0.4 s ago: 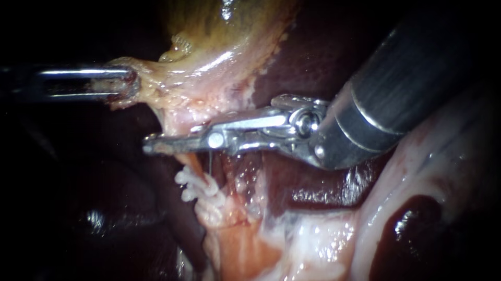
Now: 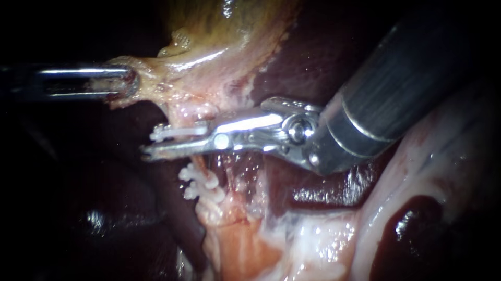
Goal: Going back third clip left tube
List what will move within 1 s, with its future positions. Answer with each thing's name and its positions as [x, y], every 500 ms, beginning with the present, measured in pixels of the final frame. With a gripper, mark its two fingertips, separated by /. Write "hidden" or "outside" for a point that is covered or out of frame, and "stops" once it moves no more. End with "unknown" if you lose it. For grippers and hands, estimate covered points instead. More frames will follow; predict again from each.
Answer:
right gripper: [142, 155]/[153, 138] [168, 157]/[177, 123] [258, 187]/[260, 135]

